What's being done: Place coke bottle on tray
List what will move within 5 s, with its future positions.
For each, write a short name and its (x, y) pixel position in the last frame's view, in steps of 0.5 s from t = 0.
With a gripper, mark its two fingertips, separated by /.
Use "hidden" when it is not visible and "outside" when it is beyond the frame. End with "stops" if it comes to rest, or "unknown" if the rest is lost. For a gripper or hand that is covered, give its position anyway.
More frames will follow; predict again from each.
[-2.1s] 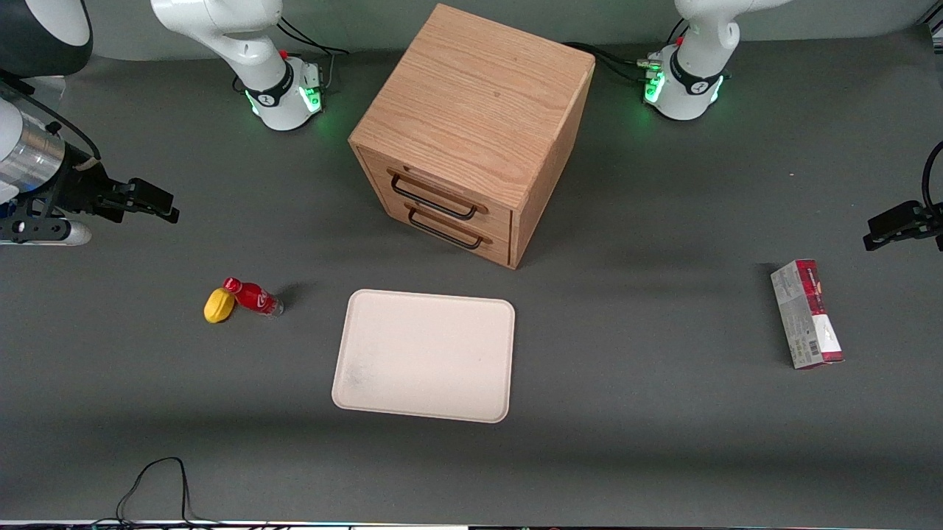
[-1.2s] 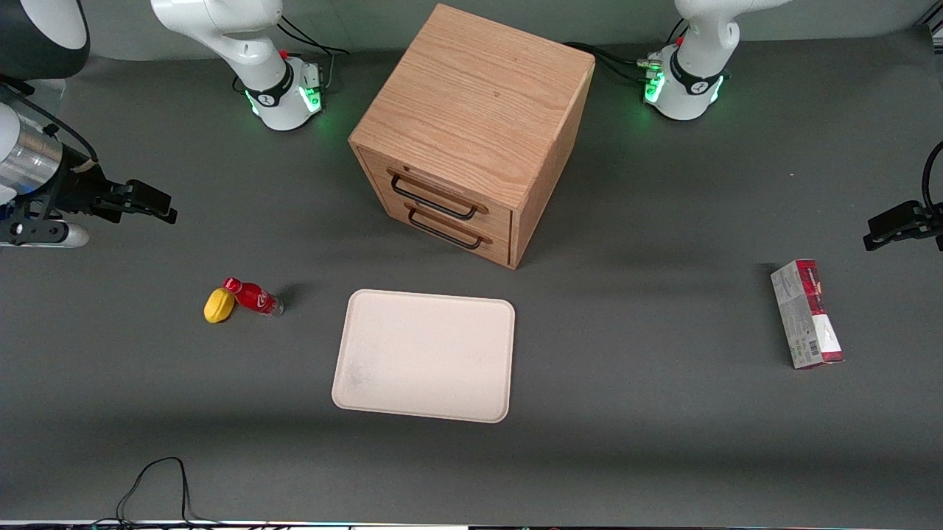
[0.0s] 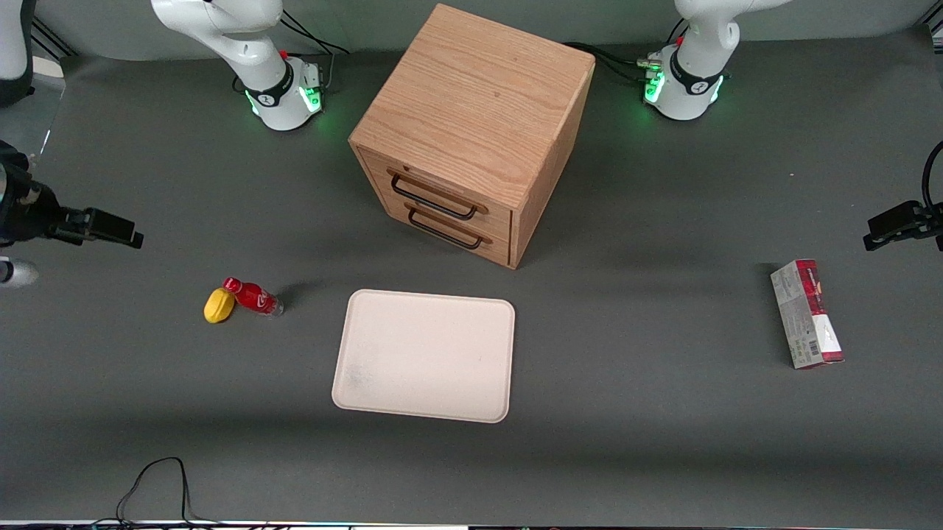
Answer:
red coke bottle: (255, 297) (255, 297) (255, 297) (255, 297) (255, 297) (255, 297) (255, 297) (255, 297) (255, 297) (227, 293) (194, 287)
gripper: (85, 240)/(139, 243) (88, 256)/(142, 260) (100, 264)/(153, 268) (150, 275)/(196, 278) (194, 287)/(234, 290) (205, 285)/(245, 288) (209, 286)/(248, 288) (219, 288)/(244, 289) (226, 289)/(239, 290) (223, 289)/(236, 290) (160, 276)/(176, 277)

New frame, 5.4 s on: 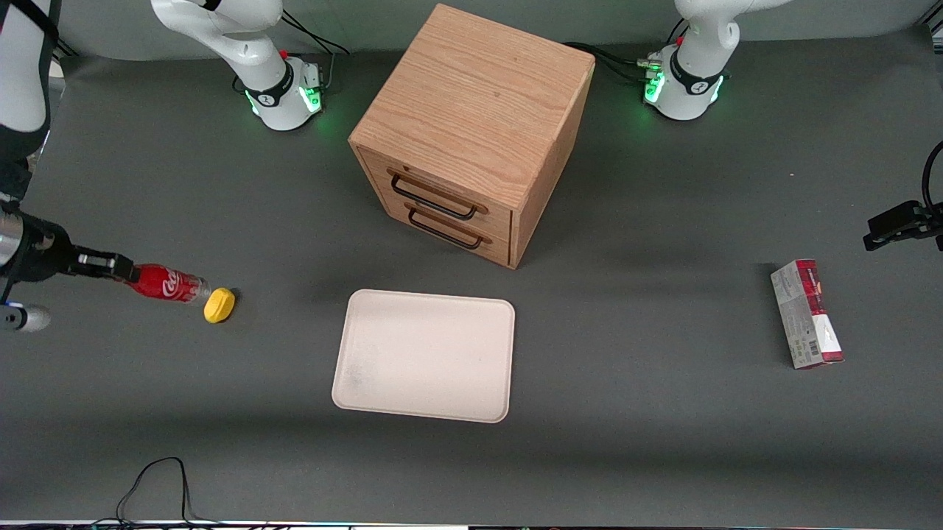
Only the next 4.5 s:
red coke bottle: (165, 283) (265, 328) (339, 358) (344, 365) stops
gripper: (121, 276)/(138, 278) (230, 326)/(246, 327) (310, 355)/(324, 359) (316, 361)/(330, 366) (326, 361)/(340, 365) (310, 361)/(343, 370) (303, 360)/(347, 373) (253, 351)/(301, 363) (192, 302)/(245, 306) (123, 219)/(176, 219)

